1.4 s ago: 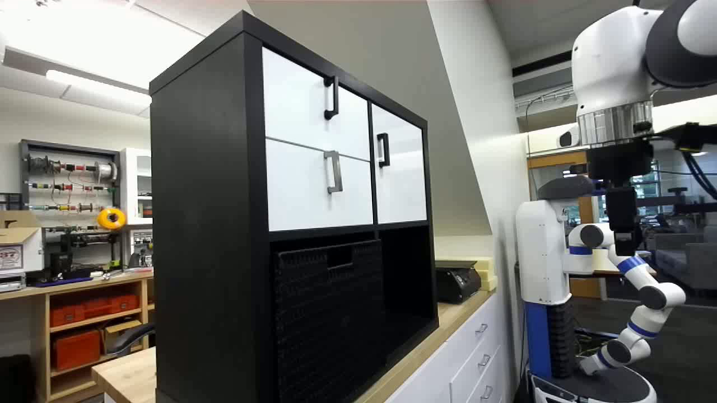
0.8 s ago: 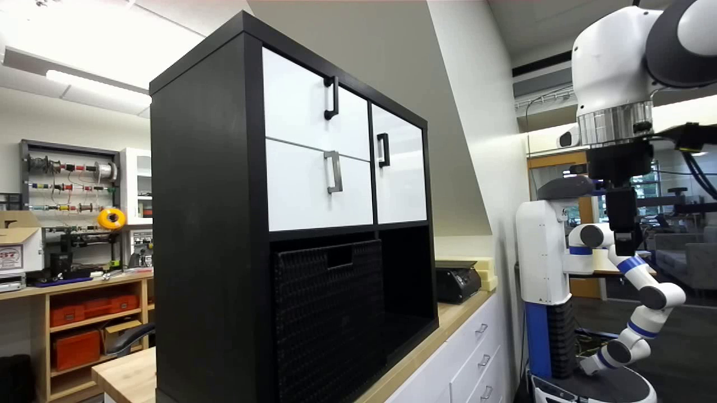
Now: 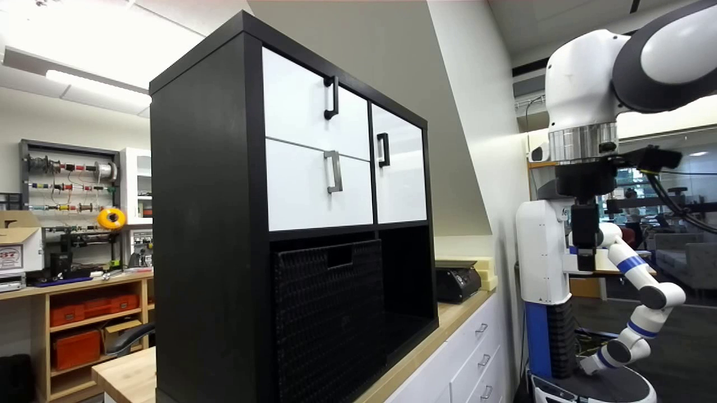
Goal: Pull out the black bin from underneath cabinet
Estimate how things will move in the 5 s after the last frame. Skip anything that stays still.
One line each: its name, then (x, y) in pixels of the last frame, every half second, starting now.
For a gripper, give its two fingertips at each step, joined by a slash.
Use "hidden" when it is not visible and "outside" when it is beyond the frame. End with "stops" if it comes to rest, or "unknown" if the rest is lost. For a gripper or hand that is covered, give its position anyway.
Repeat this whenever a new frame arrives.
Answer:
gripper: (586, 254)/(585, 270) (535, 272)/(527, 287) (486, 278)/(472, 290) (457, 284)/(440, 295) (456, 284)/(438, 295) (435, 275)/(425, 287) (403, 270)/(404, 284) (375, 269)/(387, 289) (345, 250)/(359, 276) (325, 247)/(339, 277) (311, 246)/(325, 277)

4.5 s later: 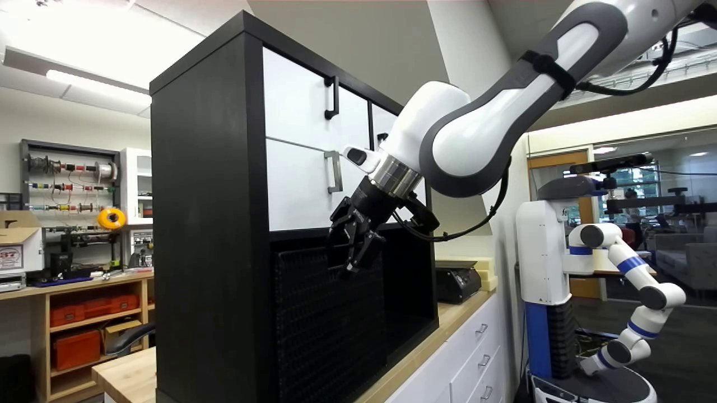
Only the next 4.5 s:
black woven bin: (329, 321) (329, 321) (329, 321) (330, 321) (334, 323) (341, 325) (345, 326) stops
gripper: (327, 247)/(340, 277) (312, 246)/(326, 277) (300, 259)/(313, 287) (299, 260)/(305, 273) (304, 268)/(306, 270) (323, 270)/(325, 273) (344, 271)/(347, 275) (354, 250)/(368, 268) (397, 240)/(413, 257) (423, 235)/(424, 245)

